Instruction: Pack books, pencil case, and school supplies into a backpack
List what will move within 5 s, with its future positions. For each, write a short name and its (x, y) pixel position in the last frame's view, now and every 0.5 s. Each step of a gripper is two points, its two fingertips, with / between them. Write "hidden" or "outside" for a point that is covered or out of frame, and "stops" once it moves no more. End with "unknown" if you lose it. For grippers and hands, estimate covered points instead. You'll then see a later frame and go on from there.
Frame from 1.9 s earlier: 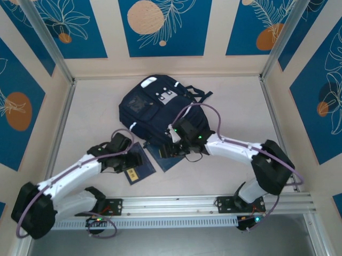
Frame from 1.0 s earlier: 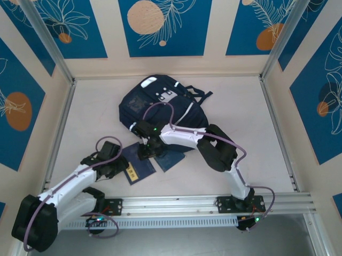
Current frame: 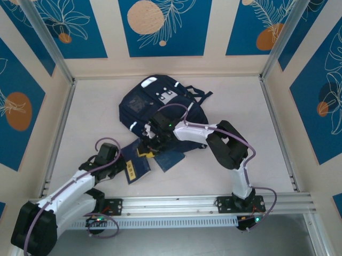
indigo book with yellow label: (134, 161) (134, 161) (154, 145) (163, 142) (165, 144) (167, 145) (166, 141) (156, 123) (156, 121) (162, 120) (195, 121)
robot's left gripper: (125, 164)/(125, 164) (123, 168)/(127, 165) (128, 155)/(139, 150) (145, 145)/(150, 143) (153, 143)/(154, 142) (157, 144)/(158, 145) (155, 143)/(155, 143) (145, 126)/(145, 126) (147, 126)/(147, 126) (147, 126)/(147, 126) (159, 117)/(170, 117)
robot's right gripper: (139, 152)/(143, 153) (138, 155)/(139, 155) (158, 140)/(159, 140) (167, 136)/(167, 136) (170, 138)/(170, 138) (172, 139)/(173, 139) (176, 137)/(178, 138) (181, 134)/(183, 136) (169, 126)/(169, 128) (169, 125)/(169, 126) (204, 119)/(205, 120)

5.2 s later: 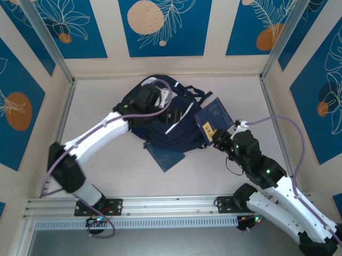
indigo book with yellow label: (214, 122) (229, 126) (229, 127) (229, 127) (211, 125) (182, 122) hidden hidden hidden hidden hidden
robot's left gripper: (168, 114)/(181, 116) (183, 117)/(196, 125) (183, 121)/(191, 127) (188, 122)/(188, 122) (171, 95)/(171, 95) (169, 97)/(169, 97) (168, 96)/(168, 96) (168, 95)/(168, 95) (169, 96)/(169, 96) (173, 99)/(173, 99) (179, 109)/(187, 111)
robot's right gripper: (220, 127)/(222, 128) (237, 134)/(239, 134) (235, 133)/(236, 134) (234, 133)/(235, 134) (223, 131)/(224, 132) (187, 124)/(188, 125) (166, 115)/(167, 115) (154, 108)/(161, 114) (173, 110)/(182, 117) (204, 129)/(213, 135) (209, 135)/(218, 139)

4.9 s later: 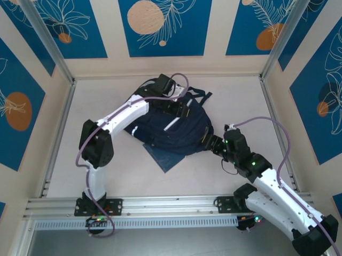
navy backpack: (166, 116) (166, 116) (164, 113) (163, 107) stops
teal-blue book with yellow label: (164, 151) (164, 151) (164, 151) (164, 151) (163, 153) (158, 163) (156, 167) stops
robot's left gripper: (182, 112)/(188, 113) (158, 115)/(167, 116) (136, 153)/(146, 150) (137, 156)/(147, 152) (137, 157)/(148, 153) (133, 159)/(145, 154) (137, 164)/(147, 161) (140, 166)/(149, 162) stops
robot's right gripper: (210, 134)/(219, 138) (193, 143)/(196, 143) (173, 150)/(173, 150) (176, 135)/(179, 135) (172, 143)/(179, 141) (166, 159)/(170, 157) (171, 152)/(176, 152) (163, 158)/(169, 157) (162, 158)/(166, 158) (162, 158)/(162, 158) (160, 158)/(161, 159)

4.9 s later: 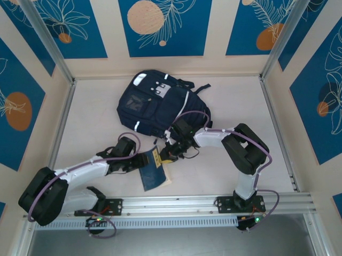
teal-blue book with yellow label: (153, 168) (153, 169) (155, 165) (156, 162) (157, 159) (156, 156) (155, 154) (152, 149) (151, 146) (154, 149) (153, 150)
robot's left gripper: (140, 166)/(148, 163) (139, 166)/(149, 162) (137, 166)/(149, 160) (139, 166)/(149, 158) (148, 162)/(154, 154) (148, 156)/(152, 151) (150, 152)/(150, 152) (146, 147)/(147, 146) (145, 147)/(146, 146) (145, 151)/(149, 146) (149, 147)/(149, 147)
robot's right gripper: (160, 158)/(161, 159) (163, 159)/(163, 159) (166, 153)/(166, 153) (165, 150)/(165, 150) (164, 148)/(164, 148) (166, 146)/(166, 146) (166, 148)/(166, 148) (162, 141)/(170, 150) (159, 138)/(161, 141) (165, 142)/(165, 142) (165, 143)/(165, 143)

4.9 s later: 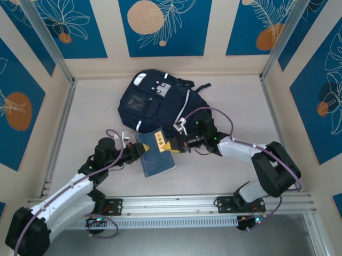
teal-blue book with yellow label: (155, 153) (144, 141) (135, 133) (133, 132) (142, 131) (157, 130) (173, 128) (190, 134) (207, 143) (217, 148) (214, 148)
robot's left gripper: (148, 148)/(149, 148) (140, 139)/(140, 139) (126, 132)/(125, 131) (125, 132)/(125, 131) (125, 133)/(125, 132) (127, 134)/(126, 133) (129, 139)/(131, 132) (166, 106)/(178, 106) (180, 99)/(193, 103) (186, 110)/(198, 116) (189, 113)/(189, 113)
robot's right gripper: (164, 144)/(164, 144) (168, 135)/(173, 141) (164, 132)/(167, 143) (148, 123)/(149, 133) (149, 122)/(149, 126) (148, 125)/(148, 126) (174, 121)/(174, 122) (217, 134)/(218, 135) (226, 142)/(228, 143) (227, 145)/(229, 146) (224, 144)/(225, 145)

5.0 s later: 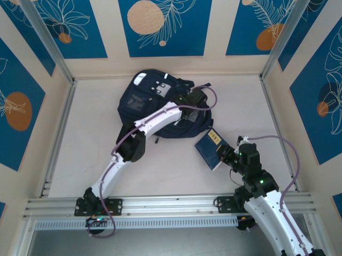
navy backpack: (163, 105) (162, 110) (159, 119) (157, 126) (157, 129) (157, 128) (157, 128) (157, 128) (157, 128) (157, 125) (157, 123)
teal-blue book with yellow label: (214, 148) (207, 144) (196, 141) (179, 137) (160, 130) hidden hidden hidden hidden hidden hidden
robot's left gripper: (189, 113)/(189, 113) (176, 105)/(176, 105) (162, 109)/(162, 109) (159, 114)/(159, 114) (156, 116)/(156, 116) (157, 115)/(157, 115) (154, 114)/(154, 114) (153, 117)/(153, 117) (165, 129)/(165, 129) (175, 138)/(175, 138) (184, 126)/(184, 126)
robot's right gripper: (224, 144)/(225, 144) (223, 138)/(224, 139) (210, 137)/(211, 138) (190, 132)/(191, 133) (169, 126)/(170, 127) (144, 113)/(147, 116) (152, 117)/(159, 123) (186, 129)/(193, 132) (209, 147)/(214, 151) (204, 146)/(208, 149) (209, 133)/(216, 138)

